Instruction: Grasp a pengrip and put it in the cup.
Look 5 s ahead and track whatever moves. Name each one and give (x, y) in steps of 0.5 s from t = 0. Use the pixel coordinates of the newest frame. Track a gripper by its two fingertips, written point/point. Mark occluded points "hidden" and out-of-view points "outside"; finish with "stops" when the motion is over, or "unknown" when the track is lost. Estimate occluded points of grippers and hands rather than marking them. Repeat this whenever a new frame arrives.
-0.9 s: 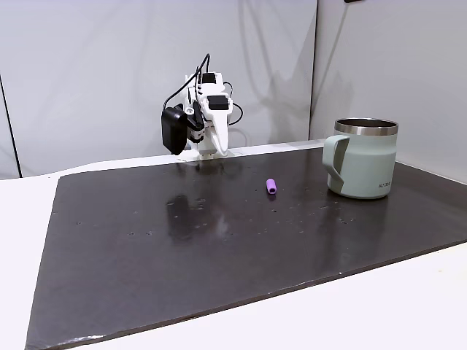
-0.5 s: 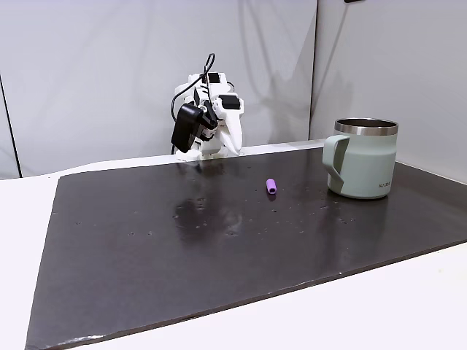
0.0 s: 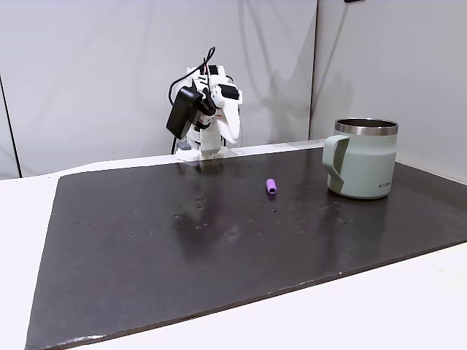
purple pen grip: (271, 186) (271, 186) (271, 186) (271, 186) (271, 186) (271, 186) (271, 184) (279, 166) (305, 126) (329, 104) hidden
white robot gripper: (233, 143)/(236, 140) (231, 133)/(235, 130) (231, 147)/(236, 144) (240, 163)/(257, 160) (252, 177)/(281, 175) (259, 187)/(283, 185) (264, 188)/(278, 187) (273, 170)/(285, 168) (299, 130)/(311, 127) (323, 109)/(336, 105) (336, 106)/(353, 100)

